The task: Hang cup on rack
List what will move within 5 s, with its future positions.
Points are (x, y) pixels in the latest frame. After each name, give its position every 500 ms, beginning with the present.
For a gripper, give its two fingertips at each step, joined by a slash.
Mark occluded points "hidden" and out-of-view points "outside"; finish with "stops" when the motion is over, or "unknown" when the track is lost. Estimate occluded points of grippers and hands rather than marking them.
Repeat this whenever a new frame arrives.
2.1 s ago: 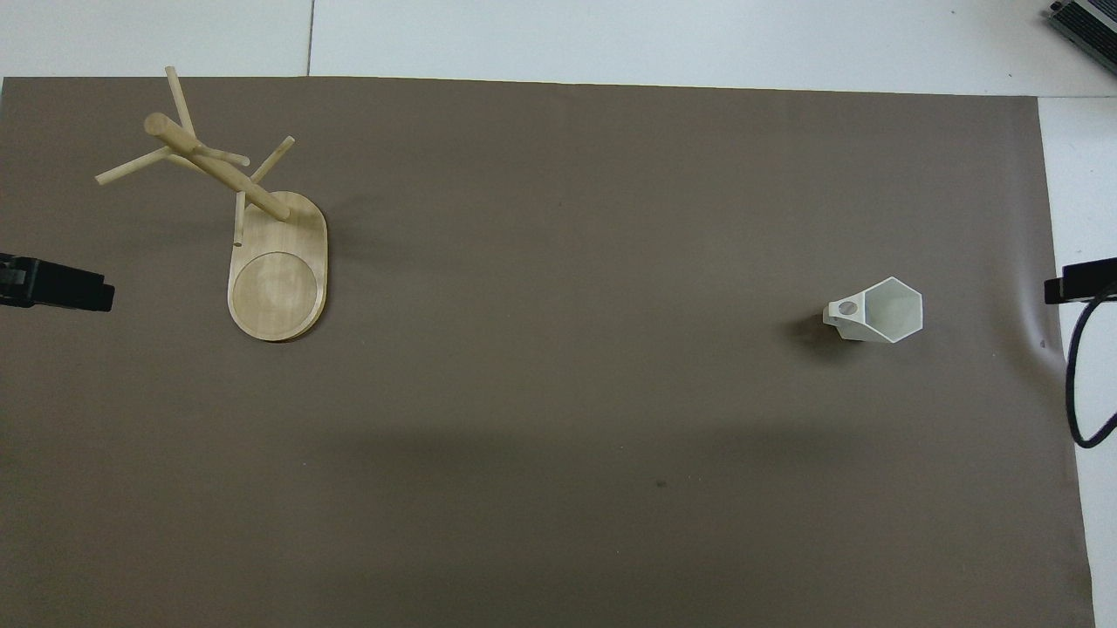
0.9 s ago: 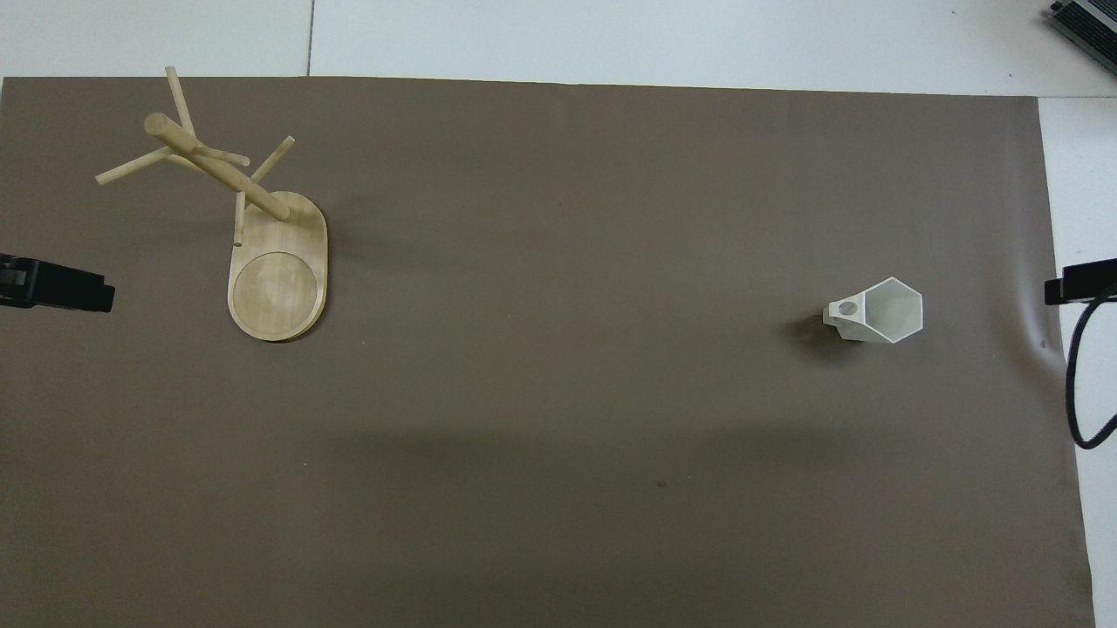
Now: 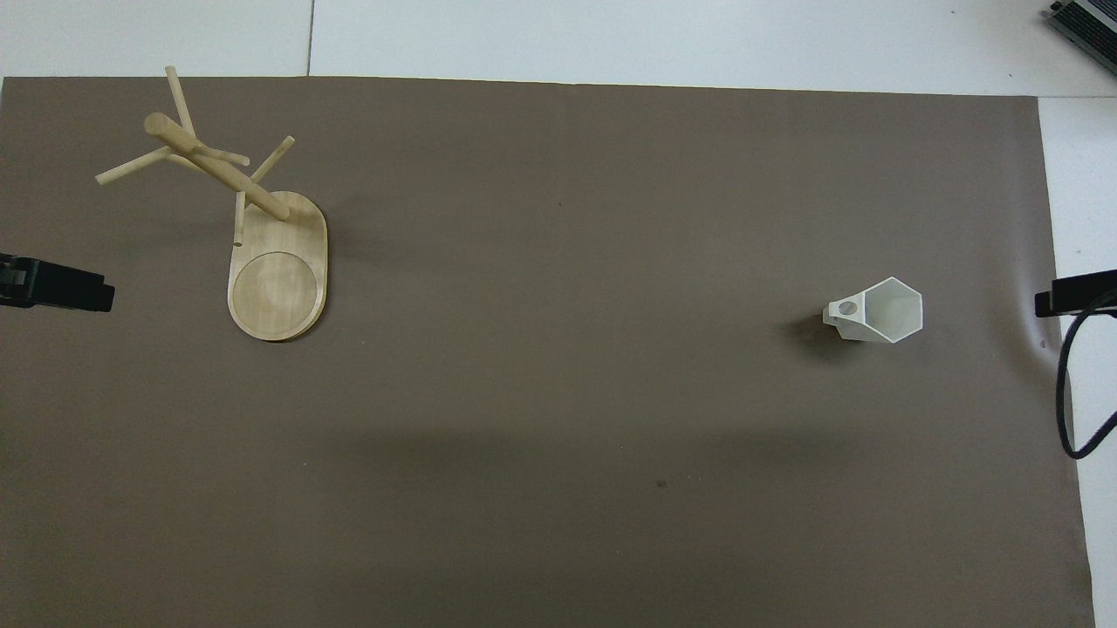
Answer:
white hexagonal cup: (878, 312) (878, 312) (878, 312) (878, 312) (878, 312) (878, 312) (878, 312) (880, 310) (885, 304) (849, 281) (780, 244)
robot's right gripper: outside/(1044, 305) (1106, 306)/(1017, 300) (1054, 310)/(973, 306) (1007, 287)/(933, 284) (965, 278)/(898, 277) (947, 287)/(882, 287) (946, 293)/(882, 297) (938, 294)/(887, 298) (910, 294)/(906, 294) (885, 285)/(881, 285) (818, 232)/(814, 232)

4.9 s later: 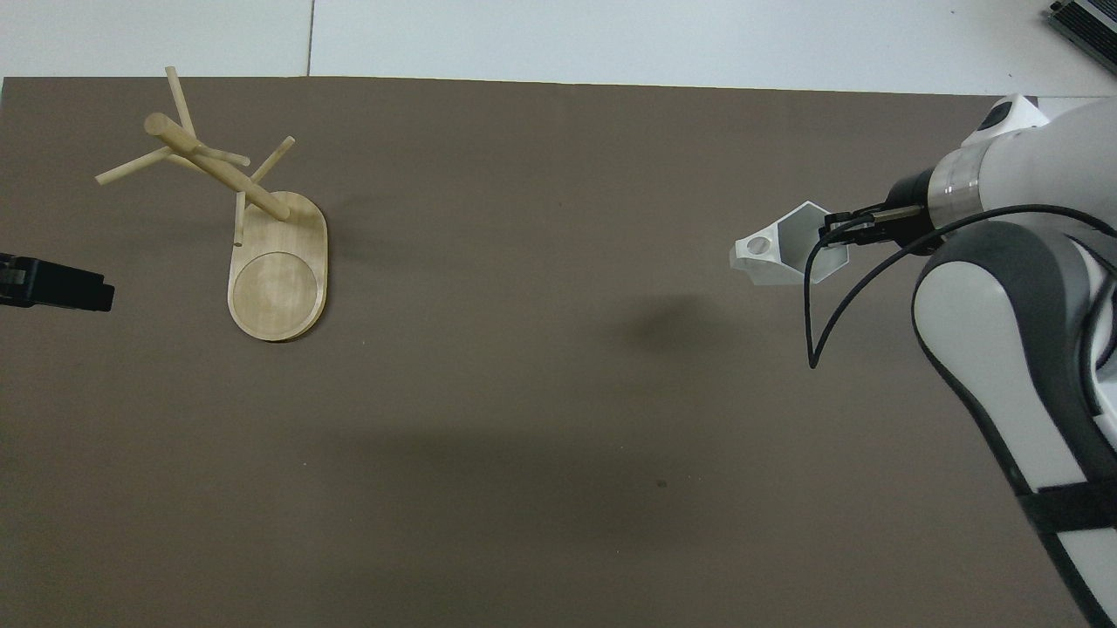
white hexagonal cup: (794, 246) (695, 229) (593, 255) (537, 277) (492, 290) (447, 297) (403, 286) stops
robot's left gripper: (100, 296)/outside (99, 296)/outside (135, 295)/(44, 262) (203, 317)/(147, 255) (252, 354)/(227, 269) (337, 392)/(326, 303) (375, 399)/(363, 308) (370, 385)/(352, 296) (375, 373)/(355, 286) (381, 355)/(359, 267) (393, 347)/(372, 259)
robot's right gripper: (827, 236)/(823, 236) (733, 218)/(729, 218) (633, 243)/(629, 243) (580, 264)/(576, 263) (534, 296)/(530, 295) (500, 295)/(495, 294) (457, 291)/(453, 289) stops

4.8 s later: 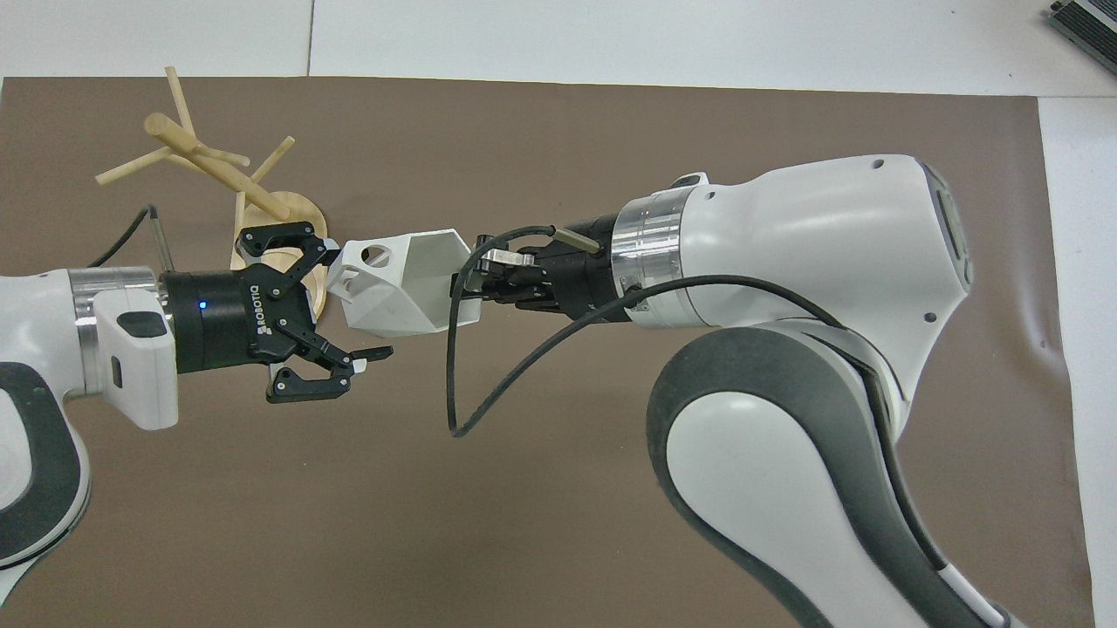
white hexagonal cup: (407, 283) (407, 283) (407, 283) (408, 287) (410, 288) (410, 288) (396, 283) (375, 265) (352, 247) (343, 240) (318, 211)
robot's left gripper: (383, 346)/(361, 258) (399, 349)/(377, 260) (402, 353)/(382, 264) (405, 341)/(389, 274) (405, 342)/(389, 275) (406, 343)/(390, 276) (401, 340)/(384, 275) (375, 325)/(350, 267) (355, 300)/(317, 256) (345, 295)/(307, 254) (329, 265)/(283, 234)
robot's right gripper: (460, 288)/(456, 286) (460, 288)/(456, 286) (460, 288)/(456, 286) (460, 290)/(456, 288) (461, 290)/(456, 288) (483, 295)/(439, 278) (507, 295)/(434, 268) (578, 237)/(508, 227) (739, 180)/(659, 201) (960, 163)/(871, 177) (1039, 244)/(950, 246)

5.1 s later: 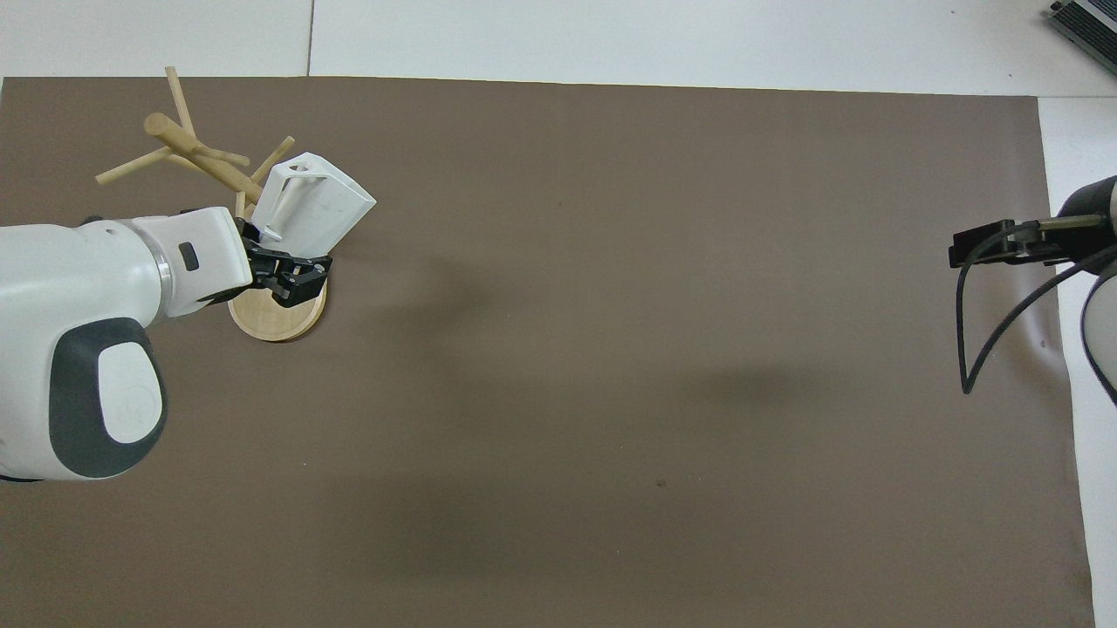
white hexagonal cup: (314, 206) (293, 191) (278, 183) (265, 178) (255, 173) stops
robot's left gripper: (325, 262)/(278, 232) (316, 241)/(266, 223) (306, 234)/(256, 230) (307, 227)/(263, 238) (298, 218)/(256, 233) (300, 208)/(263, 228) (290, 194)/(239, 224) (289, 208)/(227, 229) (249, 272)/(171, 273) (194, 292)/(102, 280) (172, 272)/(76, 255)
robot's right gripper: (1044, 254)/(955, 256) (1054, 298)/(964, 299) (1072, 303)/(979, 305) (1074, 308)/(981, 308) (1074, 308)/(982, 308) (1071, 307)/(979, 308) (1071, 307)/(978, 308) (1071, 307)/(978, 308) (1071, 307)/(978, 308) (1075, 301)/(983, 301) (1081, 273)/(987, 273)

